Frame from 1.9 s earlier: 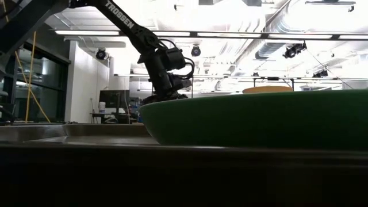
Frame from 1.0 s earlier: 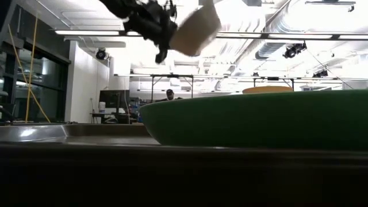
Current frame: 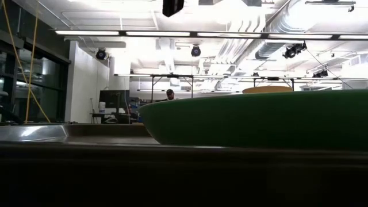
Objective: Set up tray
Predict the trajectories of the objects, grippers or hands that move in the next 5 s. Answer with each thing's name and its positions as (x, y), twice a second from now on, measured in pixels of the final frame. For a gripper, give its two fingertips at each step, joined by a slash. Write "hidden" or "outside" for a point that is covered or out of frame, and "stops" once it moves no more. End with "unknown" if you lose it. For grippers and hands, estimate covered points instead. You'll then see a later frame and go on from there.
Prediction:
white bowl: hidden (267, 32) (266, 35) (270, 42) (296, 57) (312, 67) (325, 75) stops
robot's left gripper: outside (212, 61)/(212, 60) (218, 63)/(218, 62) (234, 63)/(235, 62) (259, 78)/(260, 77) (263, 91)/(264, 90) (275, 94)/(281, 85) (254, 53)/(258, 43) (191, 67)/(193, 65) (188, 81)/(186, 77) (183, 109)/(180, 102)

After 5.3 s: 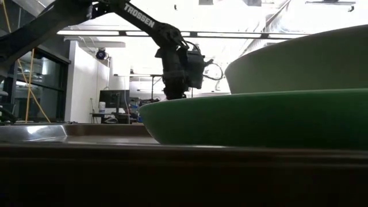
robot's left gripper: (182, 119)/(180, 113) (183, 126)/(183, 122) (183, 126)/(186, 119) (186, 126)/(187, 120) (181, 127)/(185, 126) (179, 135)/(184, 133) (181, 136)/(185, 133) (182, 146)/(184, 145) (185, 148)/(186, 148) (187, 148)/(187, 148) (188, 133)/(188, 133)

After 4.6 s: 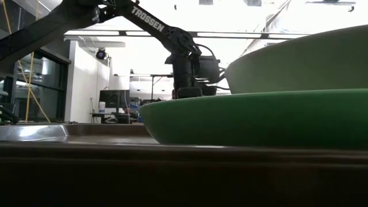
red cloth napkin: hidden hidden (178, 112) (166, 90) (162, 70) (130, 59) (50, 65) (44, 79) (62, 106) (75, 117) (86, 124)
robot's left gripper: (187, 146)/(187, 146) (188, 130)/(188, 129) (183, 107)/(183, 107) (161, 77)/(161, 77) (148, 53)/(148, 53) (133, 29)/(133, 29) (58, 54)/(57, 54) (68, 60)/(67, 60) (87, 88)/(87, 87) (121, 101)/(113, 99) (132, 103)/(122, 100)

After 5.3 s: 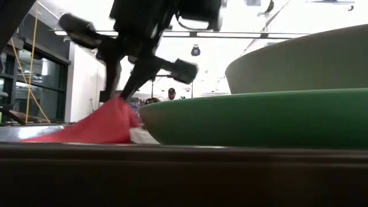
red cloth napkin: (92, 128) (66, 133) (85, 135) (86, 135) (86, 135) (86, 135) (86, 135) (86, 135) (86, 135) (86, 135) (83, 135)
robot's left gripper: (117, 111)/(106, 107) (111, 129)/(100, 126) (140, 135)/(129, 134) (145, 136)/(115, 131) (148, 131)/(113, 125) (179, 109)/(154, 111) (165, 80)/(164, 80) (129, 82)/(129, 82) (89, 118)/(89, 118) (73, 125)/(73, 125) (31, 157)/(31, 157)

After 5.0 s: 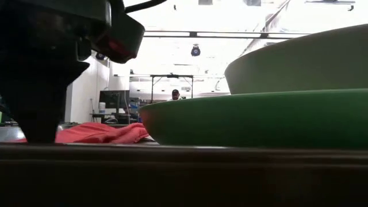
white bowl: (327, 75) (303, 59) stops
red cloth napkin: (86, 135) (40, 141) (37, 141) stops
green plate: (285, 120) (252, 117) stops
metal tray: (195, 158) (171, 171) stops
robot's left gripper: (38, 155)/(38, 155) outside (14, 78)/(11, 80) (89, 22)/(91, 21) (77, 35)/(80, 34) (74, 48)/(77, 47) (76, 54)/(79, 54) (82, 55)/(84, 55) (81, 51)/(82, 51) stops
robot's right gripper: outside outside outside outside/(292, 2) (316, 60)/(327, 62) (316, 102)/(332, 106) (323, 111)/(345, 117) (304, 96)/(323, 107) (336, 96)/(351, 108) (307, 129)/(328, 141) (302, 133)/(315, 141)

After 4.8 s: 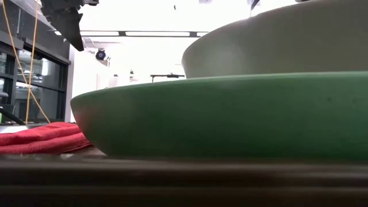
white bowl: (302, 58) (302, 58) (303, 58) (309, 59) (319, 64) (326, 73) (333, 82) (337, 81) (341, 80) stops
red cloth napkin: (37, 141) (37, 141) (39, 141) (45, 141) (59, 140) (82, 138) (105, 135) (108, 135) (111, 136) stops
green plate: (250, 117) (250, 117) (252, 117) (259, 118) (274, 119) (286, 120) (298, 122) (302, 122) (306, 122) stops
metal tray: (170, 171) (170, 171) (171, 171) (176, 171) (187, 169) (197, 163) (207, 158) (210, 158) (212, 159) stops
robot's right gripper: (302, 132)/(319, 142) (304, 135)/(314, 140) (307, 137)/(309, 138) (313, 140)/(314, 140) (324, 144)/(324, 144) (334, 143)/(334, 143) (346, 140)/(346, 140) (367, 133)/outside (357, 119)/(357, 119) (361, 110)/outside (351, 84)/(360, 85)

